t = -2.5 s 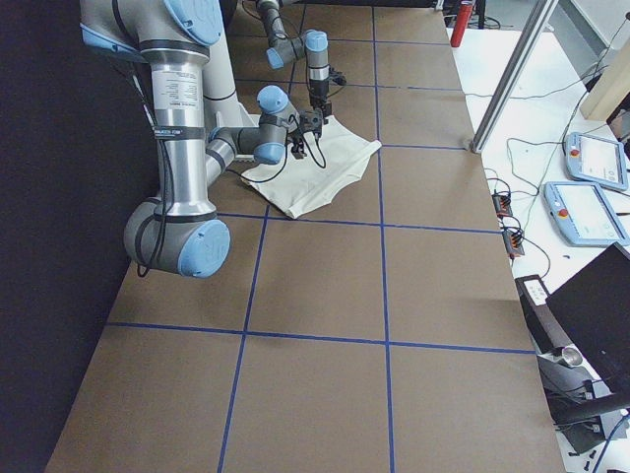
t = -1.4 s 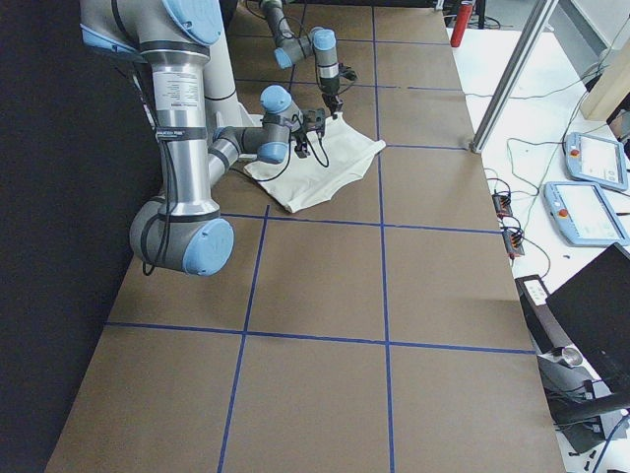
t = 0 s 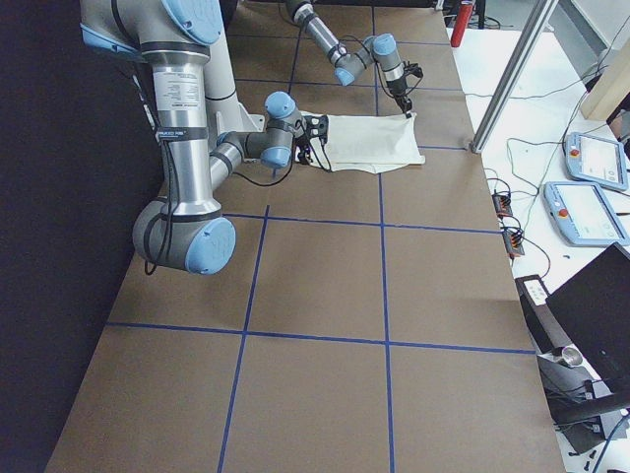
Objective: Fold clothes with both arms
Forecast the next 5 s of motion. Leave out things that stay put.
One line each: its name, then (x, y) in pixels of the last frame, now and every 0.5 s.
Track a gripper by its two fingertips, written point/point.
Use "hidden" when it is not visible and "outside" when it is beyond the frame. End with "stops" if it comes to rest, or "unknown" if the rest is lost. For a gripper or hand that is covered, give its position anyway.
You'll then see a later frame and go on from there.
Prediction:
robot's left gripper: (407, 116)/(408, 118) (402, 99)/(408, 107) (383, 76)/(387, 84) (374, 71)/(378, 79) (374, 71)/(378, 79) (374, 71)/(378, 79) (374, 71)/(378, 79) (374, 71)/(378, 79) (373, 71)/(377, 80) (373, 72)/(377, 80) (353, 82)/(358, 89)
robot's right gripper: (313, 138)/(312, 161) (322, 142)/(320, 164) (330, 140)/(329, 158) (325, 144)/(327, 159) (316, 151)/(318, 165) (312, 154)/(314, 168) (310, 157)/(311, 170) (308, 161)/(310, 172) (311, 166)/(313, 177) (314, 171)/(316, 182) (320, 148)/(323, 162)

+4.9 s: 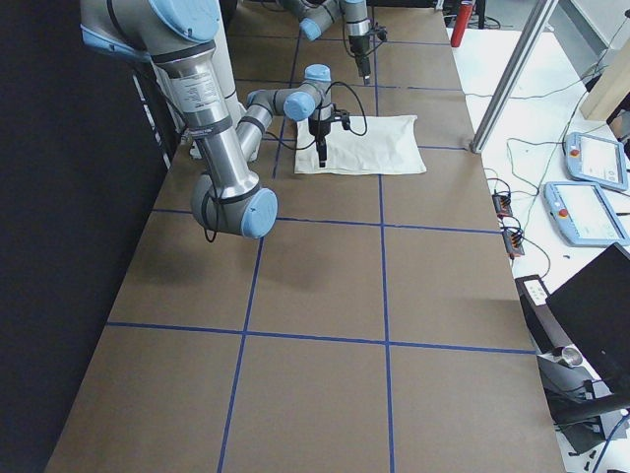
robot's left gripper: (362, 78)/(366, 85) (313, 99)/(320, 107) (295, 113)/(301, 121) (299, 114)/(304, 121) (301, 115)/(305, 120) (302, 117)/(302, 118) stops
robot's right gripper: (319, 153)/(322, 167) (320, 132)/(323, 149) (321, 128)/(324, 146) (322, 128)/(324, 146) (322, 128)/(324, 146) (322, 128)/(324, 146) (313, 132)/(307, 149) (306, 140)/(296, 156) (305, 149)/(293, 164) stops

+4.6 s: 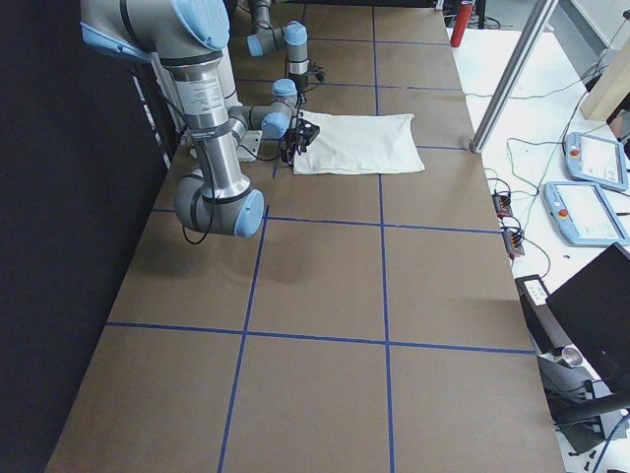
cream white garment: (356, 144) (356, 144) (356, 144) (356, 144) (356, 144) (357, 143) (357, 143) (345, 142) (335, 141) (340, 142) (354, 143)
robot's left gripper: (301, 117)/(301, 117) (301, 116)/(301, 117) (301, 117)/(301, 117) (301, 117)/(301, 117) (301, 117)/(301, 117) (301, 117)/(301, 117) (301, 118)/(301, 118) (295, 115)/(295, 116) (273, 109)/(273, 109) (293, 101)/(293, 102) (347, 103)/(347, 103)
robot's right gripper: (304, 153)/(292, 166) (305, 152)/(293, 166) (305, 153)/(293, 167) (304, 154)/(293, 167) (303, 155)/(293, 167) (299, 155)/(295, 159) (297, 157)/(297, 157) (291, 148)/(291, 149) (278, 138)/(277, 138) (306, 138)/(306, 139) (357, 143)/(357, 143)

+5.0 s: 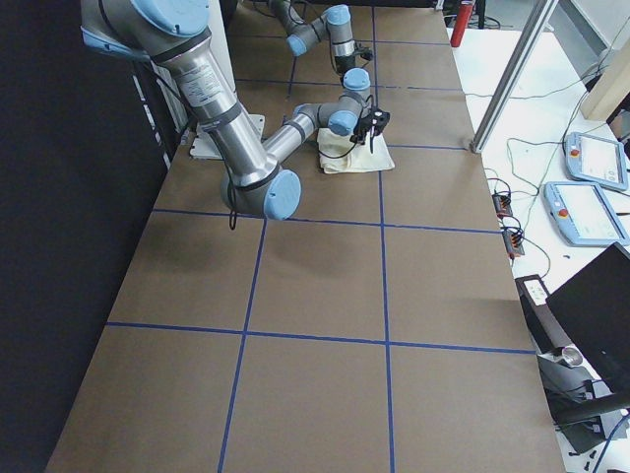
robot's left gripper: (350, 103)/(351, 104) (372, 112)/(373, 112) (386, 101)/(393, 105) (379, 97)/(388, 99) (355, 108)/(359, 108) (352, 117)/(352, 117) (347, 122)/(347, 122) (343, 124)/(343, 124) (344, 121)/(344, 121) (356, 107)/(359, 107) (375, 69)/(381, 69)
robot's right gripper: (361, 143)/(361, 143) (383, 149)/(383, 150) (396, 145)/(389, 158) (408, 142)/(401, 161) (420, 158)/(416, 179) (422, 164)/(418, 185) (422, 164)/(419, 185) (422, 164)/(419, 185) (422, 164)/(418, 186) (422, 165)/(418, 186) (426, 176)/(422, 199)

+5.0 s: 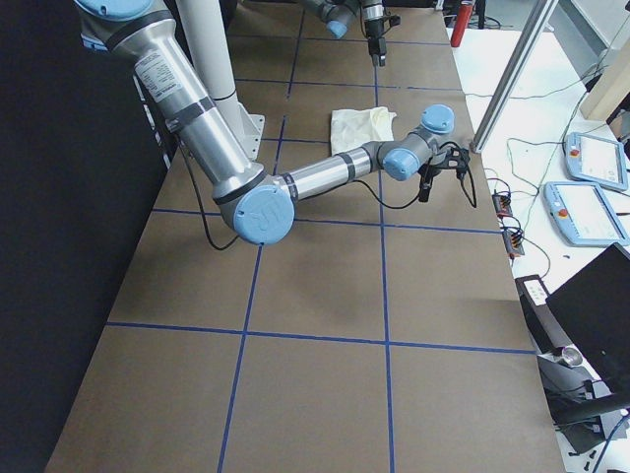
robot's left gripper: (376, 66)/(382, 66) (386, 21)/(386, 26) outside outside outside outside stops
robot's right gripper: (426, 179)/(423, 201) (428, 224)/(430, 250) (398, 265)/(402, 294) (379, 266)/(381, 297) (361, 276)/(361, 308) (345, 300)/(341, 335) (344, 305)/(340, 341) (345, 294)/(340, 330) stops

